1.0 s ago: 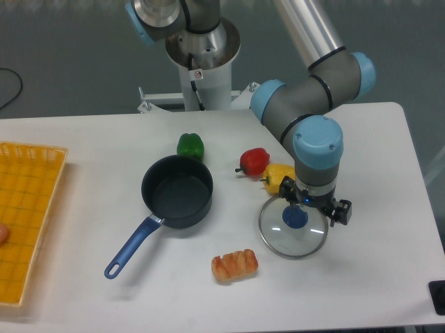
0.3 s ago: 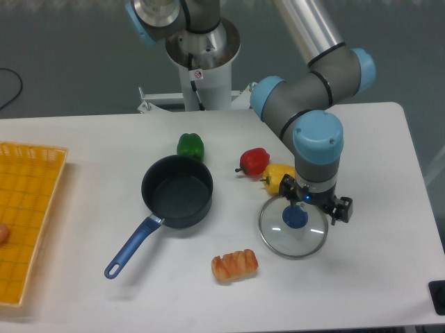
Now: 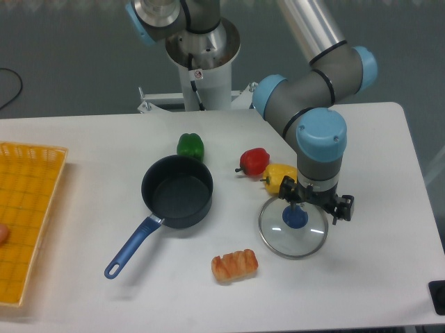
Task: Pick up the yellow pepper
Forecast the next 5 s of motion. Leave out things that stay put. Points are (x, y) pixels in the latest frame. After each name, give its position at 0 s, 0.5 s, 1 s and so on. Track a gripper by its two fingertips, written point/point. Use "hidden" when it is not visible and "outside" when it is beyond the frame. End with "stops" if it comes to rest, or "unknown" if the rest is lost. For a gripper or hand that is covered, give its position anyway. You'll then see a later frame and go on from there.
gripper: (334, 221)/(295, 209) (327, 223)/(288, 214) (313, 204)/(280, 187) (295, 207)/(275, 177) (287, 198)/(277, 164) (286, 199)/(278, 166) (286, 195)/(278, 163) (284, 191)/(277, 159) (283, 191)/(276, 159) (287, 193)/(279, 161) (286, 194)/(278, 162)

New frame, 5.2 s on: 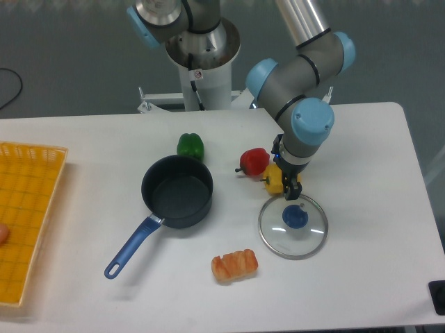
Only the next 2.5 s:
yellow bell pepper: (282, 179) (282, 179) (281, 179) (282, 181) (289, 184) (299, 188)
gripper: (285, 194)/(277, 162) (285, 191)/(279, 162) (283, 192)/(277, 164) (283, 190)/(278, 167) (292, 193)/(287, 171) (308, 198)/(298, 177)

